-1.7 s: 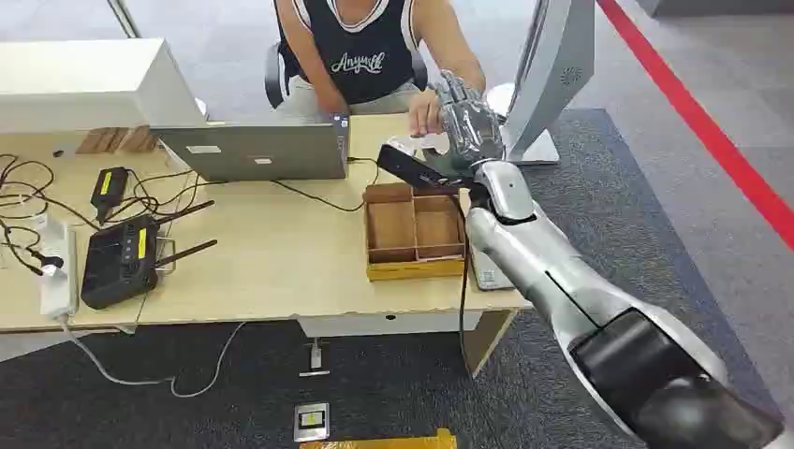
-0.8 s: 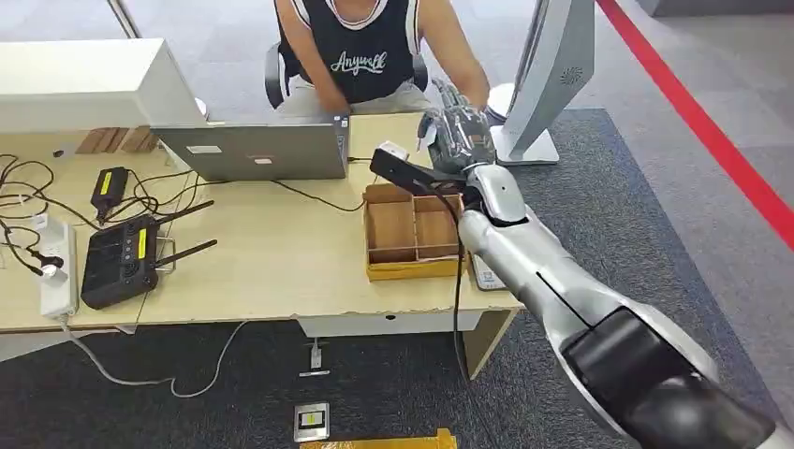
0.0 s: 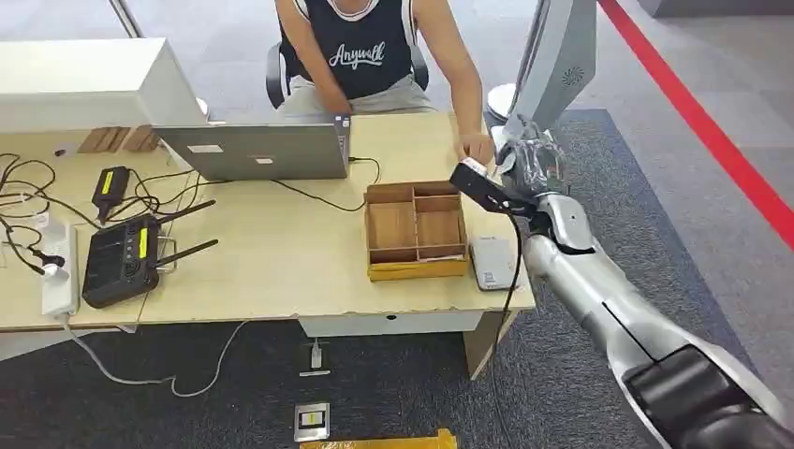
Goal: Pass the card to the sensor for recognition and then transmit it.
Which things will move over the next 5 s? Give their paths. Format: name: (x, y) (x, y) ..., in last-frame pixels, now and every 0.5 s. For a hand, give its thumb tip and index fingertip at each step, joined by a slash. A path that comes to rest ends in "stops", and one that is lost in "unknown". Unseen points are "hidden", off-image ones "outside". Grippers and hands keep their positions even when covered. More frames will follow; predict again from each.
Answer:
white card: (507, 161) (505, 195) (503, 228) (499, 249) (498, 254) (502, 230) (509, 194) (516, 157) (502, 138) (452, 128) (426, 130)
robot hand: (499, 166)/(507, 148) (496, 199)/(505, 180) (493, 231)/(502, 212) (489, 252)/(499, 235) (488, 257)/(498, 241) (492, 233)/(503, 216) (498, 197)/(511, 179) (504, 161)/(519, 143) (490, 140)/(502, 123) (441, 131)/(449, 111) (426, 134)/(423, 99)
human hand on the right: (459, 154)/(468, 165) (458, 154)/(466, 166) (457, 154)/(465, 166) (456, 154)/(463, 167) (454, 156)/(462, 170) (455, 152)/(464, 164) (456, 143)/(467, 153) (456, 135)/(471, 143) (440, 128)/(453, 133) (419, 118)/(428, 126) (415, 117)/(419, 127)

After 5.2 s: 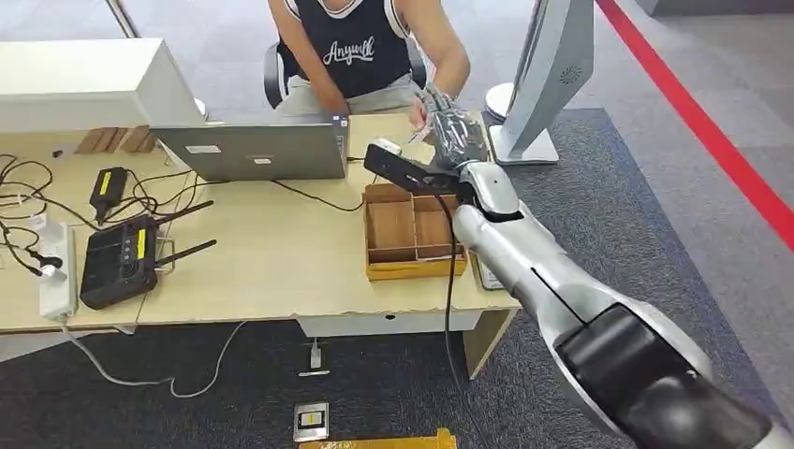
white card: (423, 133) hidden hidden (455, 145) stops
robot hand: (428, 136)/(419, 94) (437, 154)/(422, 93) (430, 189)/(412, 124) (426, 226)/(411, 163) (427, 262)/(413, 202) (426, 277)/(414, 219) (435, 270)/(426, 214) (445, 263)/(435, 209) (450, 261)/(441, 209) (452, 262)/(444, 210) (454, 263)/(447, 212)
human hand on the right: (417, 118)/(418, 129) (452, 127)/(460, 139) (456, 133)/(475, 145) (472, 136)/(499, 146) (466, 138)/(483, 149) stops

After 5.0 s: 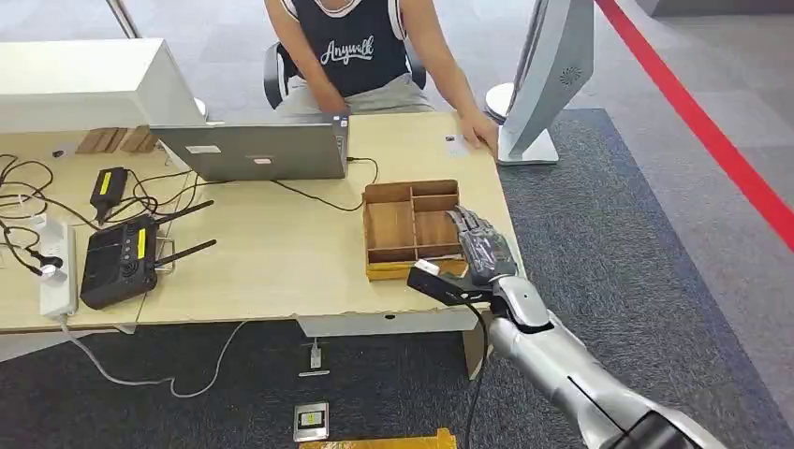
printed picture card: (440, 258) (440, 258) (440, 258) (442, 260) (445, 262) (448, 246) (453, 198) (447, 141) (425, 109) (417, 97) (420, 117)
robot hand: (454, 263)/(447, 212) (450, 263)/(444, 214) (447, 263)/(440, 216) (440, 264)/(441, 230) (434, 265)/(441, 244) (436, 244)/(444, 228) (445, 194)/(446, 180) (441, 137)/(435, 125) (419, 109)/(418, 92) (409, 108)/(414, 83) (415, 125)/(420, 86)
human hand on the right: (465, 138)/(481, 149) (465, 138)/(480, 149) (465, 138)/(479, 149) (465, 138)/(478, 149) (465, 138)/(478, 149) (465, 138)/(478, 149) (458, 126)/(470, 137) (428, 105)/(443, 125) (397, 103)/(416, 122) (399, 108)/(413, 108) (409, 123)/(419, 127)

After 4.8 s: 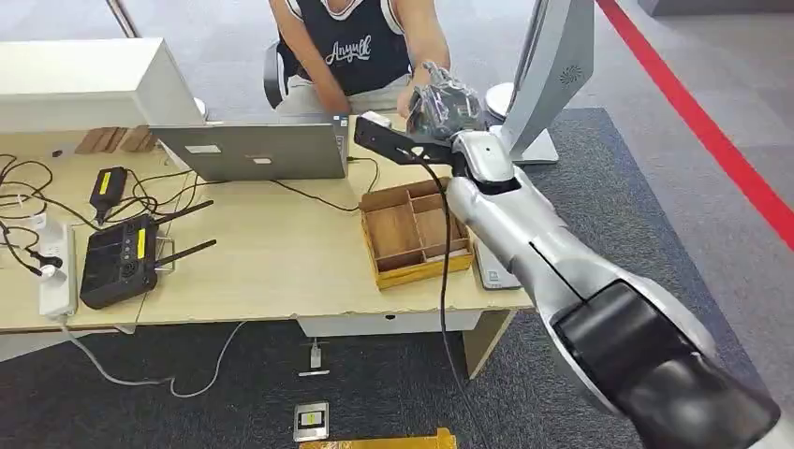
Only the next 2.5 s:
printed picture card: (419, 105) (421, 135) (423, 165) (421, 161) (420, 161) (421, 150)
robot hand: (408, 125)/(414, 96) (424, 125)/(429, 72) (440, 125)/(444, 48) (581, 172)/(598, 104) (695, 272)/(721, 222) (709, 383)/(738, 350)
human hand on the right: (403, 112)/(416, 114) (417, 139)/(424, 148) (431, 166)/(433, 181) (433, 162)/(433, 181) (433, 162)/(434, 182) (433, 155)/(436, 176)

